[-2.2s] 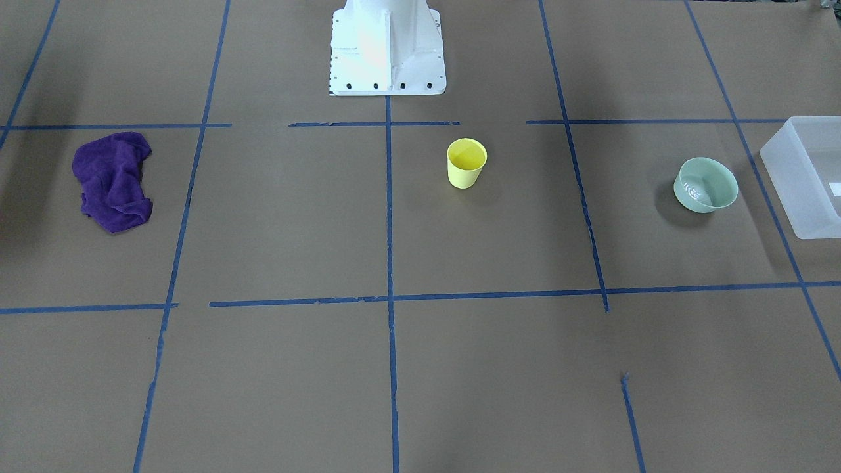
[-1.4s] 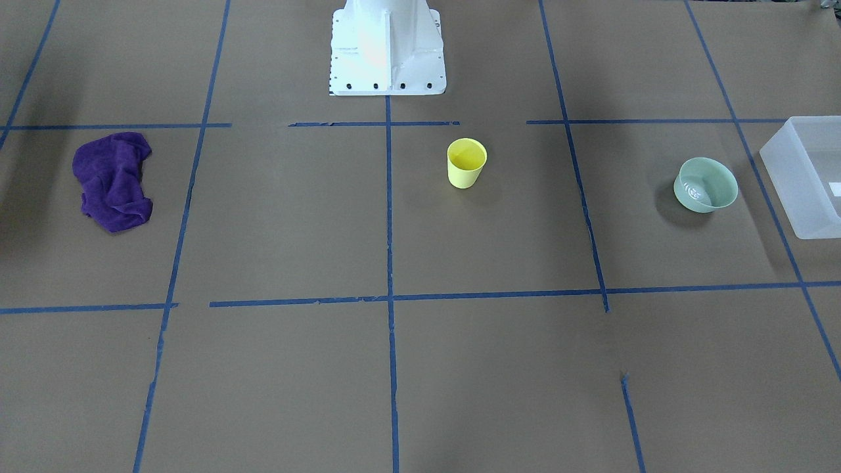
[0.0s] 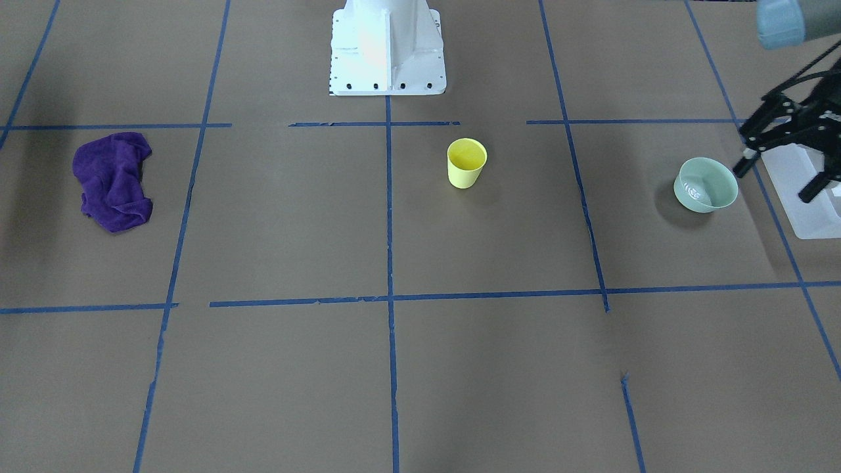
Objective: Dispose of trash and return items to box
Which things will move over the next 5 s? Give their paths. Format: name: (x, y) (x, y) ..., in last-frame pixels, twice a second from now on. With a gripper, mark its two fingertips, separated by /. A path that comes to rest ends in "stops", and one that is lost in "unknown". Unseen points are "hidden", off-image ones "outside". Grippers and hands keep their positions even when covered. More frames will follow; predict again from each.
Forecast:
yellow cup: (467, 163) (467, 163) (467, 163) (467, 163) (485, 160) (592, 156) (698, 153) (787, 150) hidden hidden hidden
robot's left gripper: (801, 201)/(739, 178) (612, 170)/(565, 149) (536, 161)/(497, 155) (498, 153)/(469, 154) (486, 157)/(485, 157) (531, 157)/(530, 157) (664, 156)/(663, 156) outside outside outside outside

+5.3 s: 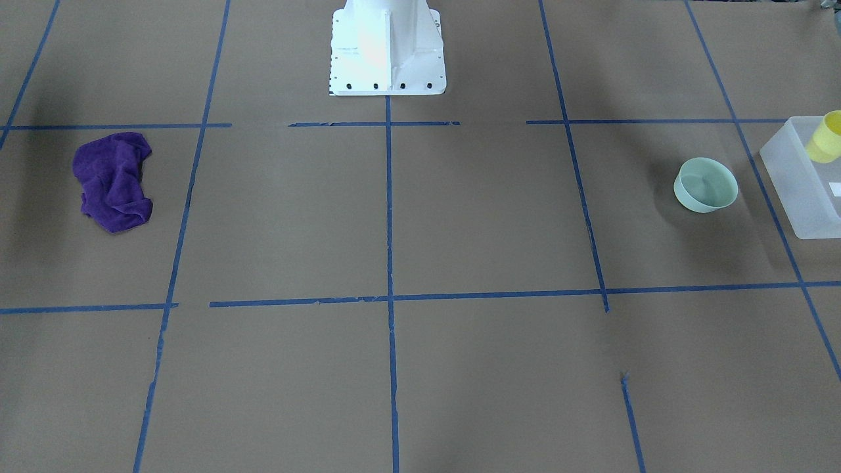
yellow cup: (828, 137) (825, 144) (822, 152) stops
purple cloth: (113, 181) (113, 181) (113, 181) (113, 181) (113, 181) (113, 181) (87, 186) (39, 195) (8, 201) hidden hidden
robot's right gripper: outside outside outside (35, 173)/outside (104, 184)/(53, 197) (122, 189)/(76, 203) (113, 197)/(98, 202) (32, 208)/(28, 209) outside outside outside

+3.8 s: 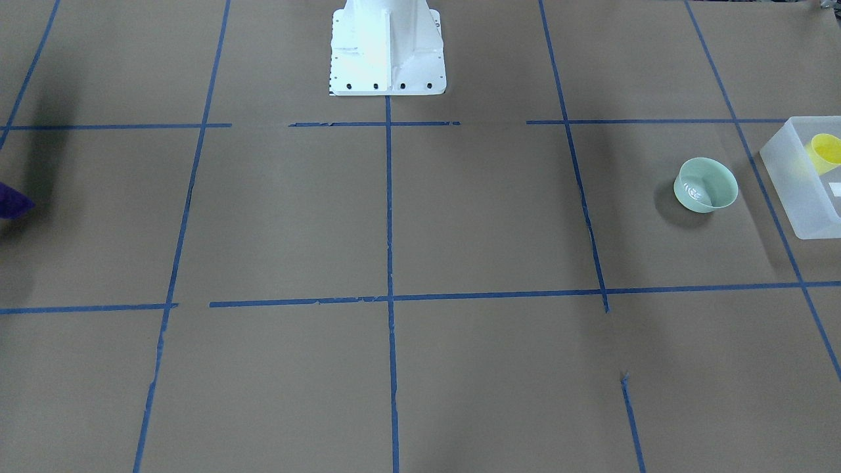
pale green bowl: (706, 185) (706, 185) (706, 185) (706, 185) (706, 185) (706, 185) (704, 183) (699, 172) (698, 162) (765, 154) (834, 150)
robot's left gripper: outside outside outside outside/(803, 181) (786, 210)/(735, 194) (769, 205)/(730, 195) (747, 205)/(716, 196) (720, 196)/(716, 195) (723, 177)/(722, 176) (799, 171)/(797, 170) outside

